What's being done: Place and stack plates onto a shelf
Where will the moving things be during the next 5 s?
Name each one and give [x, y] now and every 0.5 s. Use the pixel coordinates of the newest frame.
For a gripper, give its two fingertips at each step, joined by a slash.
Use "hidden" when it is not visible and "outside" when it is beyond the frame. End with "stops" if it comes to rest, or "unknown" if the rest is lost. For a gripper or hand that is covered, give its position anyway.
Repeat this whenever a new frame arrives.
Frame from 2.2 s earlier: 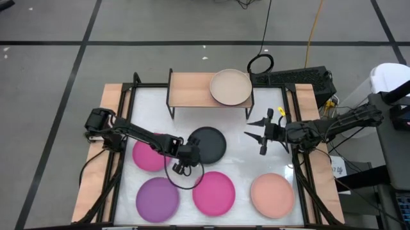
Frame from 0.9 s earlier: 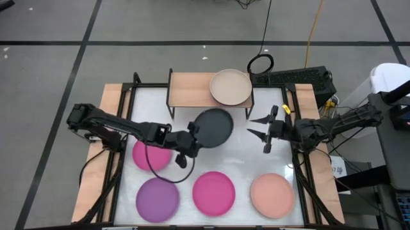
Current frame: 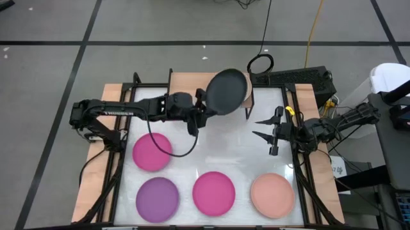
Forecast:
black plate: [227, 92] [227, 78] [229, 81] [230, 84] stops
robot's left gripper: [216, 111]/[216, 112] [219, 98]/[219, 98] [226, 95]/[226, 96] [223, 97]/[223, 99] [222, 99]/[222, 101] [219, 94]/[219, 97] [213, 79]/[214, 86] [209, 90]/[210, 98] [203, 93]/[206, 99] [195, 81]/[199, 87] [203, 82]/[206, 87]

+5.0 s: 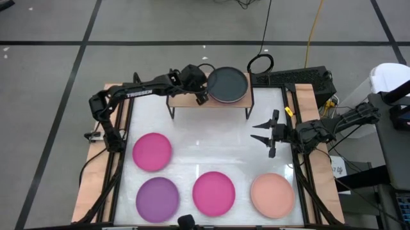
peach plate: [272, 195] [272, 195] [272, 195] [272, 195] [272, 195] [272, 195] [272, 195] [271, 196] [268, 197] [266, 197] [252, 179]
robot's left gripper: [203, 82]/[206, 87] [207, 82]/[210, 88] [195, 77]/[199, 83] [186, 90]/[189, 97] [182, 94]/[185, 101] stops
robot's right gripper: [251, 135]/[252, 127] [251, 135]/[252, 127] [252, 136]/[253, 128] [252, 137]/[253, 130] [248, 143]/[249, 136] [250, 165]/[249, 158] [255, 176]/[254, 169] [256, 182]/[255, 175] [259, 181]/[259, 175] [261, 178]/[261, 175] [257, 168]/[257, 168]

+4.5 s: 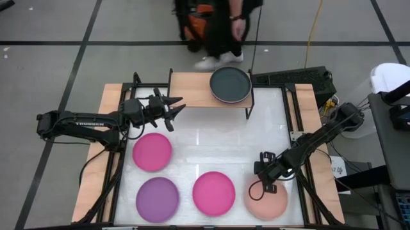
peach plate: [266, 197] [252, 179] [238, 161] [224, 143] [211, 116] [200, 93] [193, 80] [189, 80] [190, 87] stops
robot's left gripper: [183, 98]/[186, 105] [183, 97]/[186, 104] [183, 97]/[185, 103] [182, 96]/[185, 103] [182, 95]/[185, 102] [178, 91]/[182, 98] [163, 84]/[168, 90] [162, 83]/[167, 89] [162, 83]/[167, 89] [165, 86]/[170, 92] [174, 94]/[178, 101]
robot's right gripper: [261, 178]/[261, 175] [257, 168]/[257, 168] [242, 148]/[242, 148] [234, 123]/[234, 123] [223, 100]/[223, 100] [212, 71]/[212, 71] [208, 63]/[208, 63] [201, 68]/[201, 68] [201, 71]/[202, 69] [203, 70]/[205, 66] [229, 108]/[230, 104]

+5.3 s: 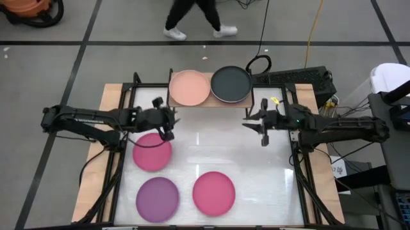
pink plate: [152, 152] [152, 152] [152, 152] [153, 151] [156, 145] [168, 122] [180, 99] [190, 80] [190, 80] stops
robot's left gripper: [178, 112]/[180, 119] [171, 139]/[170, 146] [168, 134]/[165, 140] [161, 133]/[159, 138] [161, 134]/[160, 134] [165, 121]/[165, 121] [173, 72]/[173, 72] [176, 66]/[176, 66] stops
robot's right gripper: [242, 123]/[242, 118] [245, 126]/[245, 122] [245, 129]/[245, 125] stops

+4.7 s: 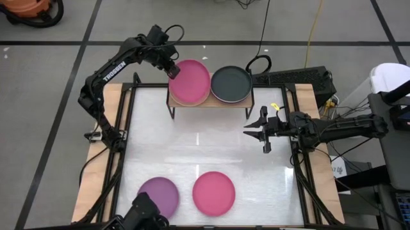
robot's left gripper: [175, 68]/[176, 69] [175, 68]/[176, 69] [174, 67]/[177, 70] [175, 60]/[177, 64] [177, 78]/[178, 84] [178, 103]/[178, 108] stops
robot's right gripper: [243, 131]/[243, 127] [243, 131]/[243, 127] [243, 131]/[243, 127] [243, 133]/[243, 129] [241, 135]/[242, 132] [231, 145]/[231, 141] [224, 157]/[223, 151] [221, 166]/[219, 157] [218, 162]/[218, 153] stops

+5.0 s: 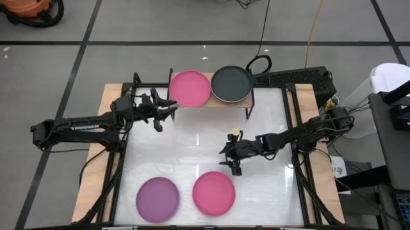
pink plate: [214, 194] [214, 194] [215, 193] [217, 192] [213, 167] [205, 126] [197, 91] [191, 82] [190, 87] stops
robot's left gripper: [177, 102]/[178, 107] [177, 102]/[178, 107] [177, 102]/[178, 108] [177, 102]/[178, 108] [177, 102]/[178, 107] [176, 100]/[177, 106] [174, 99]/[175, 104] [166, 97]/[167, 103] [165, 97]/[167, 102] [172, 104]/[174, 109] [182, 131]/[181, 136]
robot's right gripper: [218, 162]/[218, 154] [213, 175]/[212, 167] [214, 174]/[213, 167] [214, 171]/[214, 171] [209, 155]/[209, 155] [207, 111]/[207, 111] [212, 72]/[212, 72] [203, 68]/[203, 68] [202, 69]/[204, 67] [211, 85]/[214, 77] [238, 122]/[239, 113]

